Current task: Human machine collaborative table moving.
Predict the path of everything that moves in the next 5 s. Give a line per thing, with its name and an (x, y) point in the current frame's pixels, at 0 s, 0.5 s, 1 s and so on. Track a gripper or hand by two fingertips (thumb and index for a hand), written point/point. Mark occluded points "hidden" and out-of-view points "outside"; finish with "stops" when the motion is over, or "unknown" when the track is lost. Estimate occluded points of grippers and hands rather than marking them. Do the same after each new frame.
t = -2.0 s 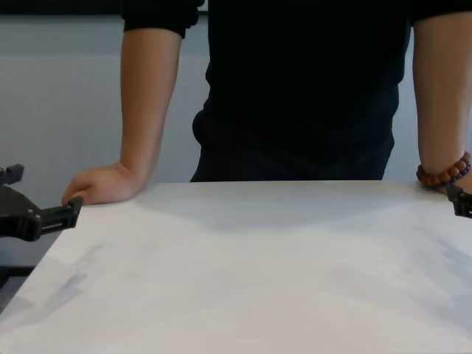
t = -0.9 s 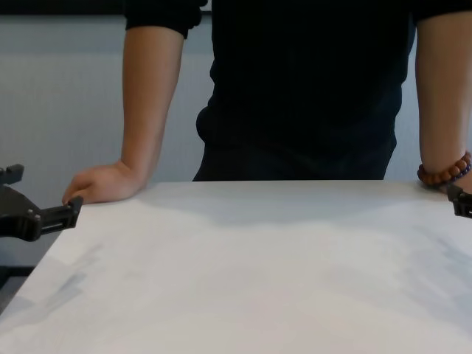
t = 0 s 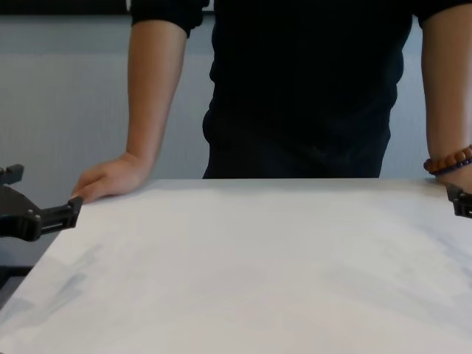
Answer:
hand on the left: (75, 199)/(71, 202) (90, 200)/(76, 201) (116, 192)/(85, 199) (121, 190)/(84, 197) (126, 189)/(83, 197) (128, 190)/(75, 207) stops
hand on the right: (471, 200)/(471, 201) (471, 199)/(471, 201) (468, 192)/(471, 199) (431, 188)/(471, 196) (400, 185)/(471, 193) stops
robot's left gripper: (15, 162)/(72, 191) (15, 162)/(72, 191) (15, 162)/(72, 191) (15, 162)/(72, 191) (15, 162)/(72, 191) (1, 151)/(59, 185) outside/(33, 206) outside/(6, 274) outside outside (19, 299)/outside
robot's right gripper: (444, 193)/outside (444, 193)/outside (444, 193)/outside (444, 193)/outside (444, 193)/outside (443, 194)/outside (458, 232)/outside outside outside outside outside

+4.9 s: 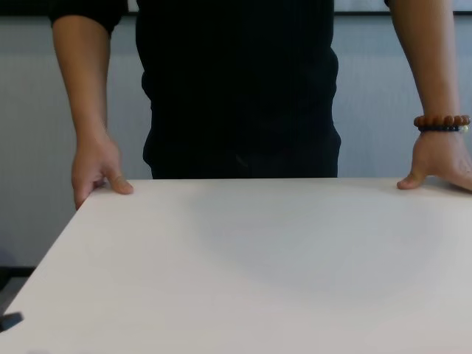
hand on the left: (129, 190)/(77, 209) (129, 190)/(77, 209) (129, 191)/(77, 209) (128, 191)/(75, 210) (125, 194)/(72, 212) (128, 192)/(74, 210) (109, 206)/(66, 217) (94, 211)/(66, 218) (83, 216)/(61, 223) (77, 220)/(59, 226) (78, 221)/(60, 226)
hand on the right: (400, 185)/(471, 194) (400, 185)/(471, 194) (401, 186)/(471, 195) (400, 185)/(471, 194) (395, 184)/(471, 192) (401, 186)/(471, 194) (471, 193)/(471, 201) (471, 201)/(471, 206) (471, 204)/(471, 209) (471, 207)/(471, 213) (471, 211)/(471, 215)
robot's left gripper: (10, 299)/outside (44, 301)/outside (59, 302)/outside (72, 304)/outside (76, 306)/outside (74, 306)/outside (73, 305)/outside (76, 299)/outside (74, 297)/outside (62, 300)/outside (51, 289)/outside

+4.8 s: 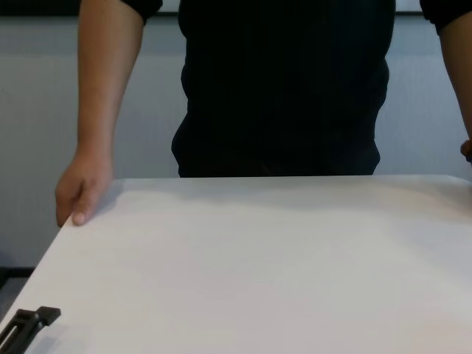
hand on the left: (78, 221)/(60, 226) (79, 222)/(59, 226) (79, 222)/(59, 226) (78, 222)/(59, 227) (76, 225)/(58, 229) (72, 231)/(55, 235) stops
robot's left gripper: (56, 293)/outside (45, 286)/(57, 353) (42, 285)/(54, 352) (44, 286)/(57, 353) (46, 286)/(58, 353) (47, 287)/(59, 353) (47, 287)/(60, 353) (47, 287)/(60, 353) (49, 290)/(60, 349) (51, 299)/(58, 339) (51, 309)/(56, 332)

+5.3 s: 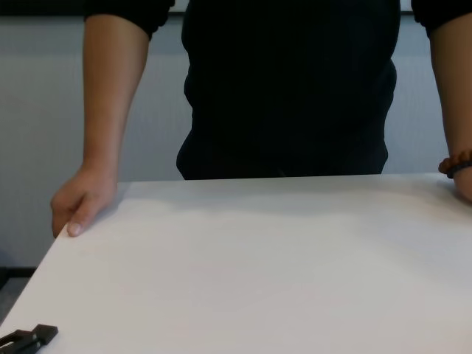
white table: (257, 265) (257, 265) (257, 265) (257, 265) (258, 265) (260, 265) (263, 259) (268, 239) (274, 216) (277, 200) (280, 193)
hand on the left: (73, 232)/(56, 236) (73, 232)/(56, 236) (73, 232)/(56, 236) (73, 232)/(56, 236) (73, 231)/(57, 235) (76, 231)/(60, 235) (79, 222)/(63, 226) (84, 196)/(69, 200) (94, 172)/(79, 177) (100, 158)/(85, 163) (108, 155)/(93, 160)
hand on the right: (471, 212)/(471, 215) (471, 212)/(471, 215) (471, 211)/(471, 215) (471, 209)/(471, 213) (471, 208)/(471, 212) (471, 209)/(471, 214) (471, 201)/(471, 206) (471, 186)/(471, 191) (471, 168)/(471, 174) (471, 155)/(471, 160) (471, 150)/(471, 156)
robot's left gripper: (51, 312)/(55, 330) (51, 313)/(54, 329) (51, 313)/(54, 329) (51, 313)/(54, 329) (54, 314)/(58, 330) (64, 313)/(67, 329) (68, 296)/(71, 313) (70, 260)/(73, 276) (87, 225)/(90, 241) (109, 213)/(112, 228) (124, 207)/(126, 222)
robot's right gripper: outside outside outside outside outside outside outside outside outside outside (462, 249)/(466, 230)

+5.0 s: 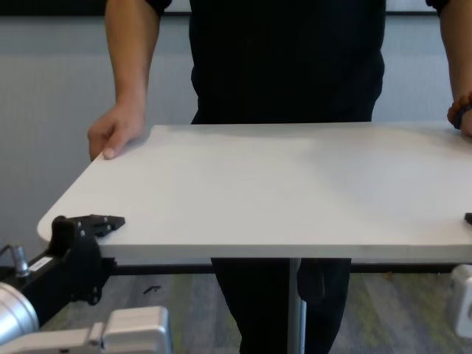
white table: (280, 193) (285, 185) (289, 186) (294, 187) (297, 190) (295, 195) (294, 201) (294, 205) (297, 206) stops
hand on the left: (108, 155)/(93, 160) (114, 148)/(99, 153) (120, 148)/(104, 154) (125, 149)/(108, 155) (128, 152)/(111, 157) (127, 157)/(111, 163) (127, 163)/(111, 168) (126, 169)/(111, 174) (130, 172)/(114, 177) stops
hand on the right: (471, 150)/(471, 156) (471, 149)/(471, 154) (471, 153)/(471, 157) (471, 156)/(471, 160) (471, 160)/(471, 164) (471, 165)/(471, 168) (471, 169)/(471, 173) (471, 173)/(471, 177) stops
robot's left gripper: (124, 207)/(126, 222) (134, 198)/(136, 212) (140, 194)/(142, 207) (150, 194)/(151, 208) (153, 198)/(154, 211) (152, 202)/(153, 215) (150, 211)/(151, 223) (150, 218)/(151, 230) (151, 220)/(152, 232) stops
robot's right gripper: (462, 249)/(466, 230) (446, 242)/(451, 224) (437, 242)/(442, 225) (433, 244)/(438, 228) (427, 248)/(432, 232) (420, 251)/(424, 235) (413, 255)/(417, 239) (413, 258)/(417, 242) (417, 257)/(421, 241) stops

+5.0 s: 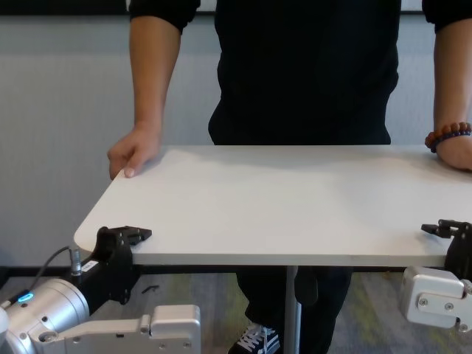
hand on the left: (129, 174)/(112, 178) (128, 172)/(112, 176) (126, 171)/(110, 176) (123, 172)/(107, 177) (123, 173)/(107, 178) (123, 173)/(107, 178) (124, 173)/(107, 177) (129, 167)/(110, 173) (145, 145)/(121, 152) (171, 99)/(141, 104) (197, 52)/(160, 55)
hand on the right: (471, 177)/(471, 181) (471, 176)/(471, 179) (471, 175)/(471, 178) (471, 174)/(471, 178) (471, 176)/(471, 178) (471, 176)/(471, 178) (469, 177)/(471, 176) (444, 170)/(467, 170) (377, 150)/(444, 166) (373, 149)/(442, 167) (369, 148)/(440, 168)
robot's left gripper: (151, 218)/(151, 234) (151, 210)/(153, 241) (150, 201)/(153, 248) (142, 199)/(146, 254) (124, 200)/(140, 259) (112, 175)/(143, 236) (98, 146)/(139, 212) (80, 131)/(130, 203) (61, 122)/(124, 195) (42, 115)/(109, 192) (42, 119)/(108, 197)
robot's right gripper: (416, 260)/(422, 238) (414, 269)/(423, 228) (413, 276)/(425, 222) (412, 278)/(426, 219) (405, 275)/(429, 213) (395, 241)/(434, 181) (388, 217)/(432, 154) (385, 212)/(435, 143) (387, 187)/(449, 116) (388, 179)/(454, 102) (387, 187)/(453, 108)

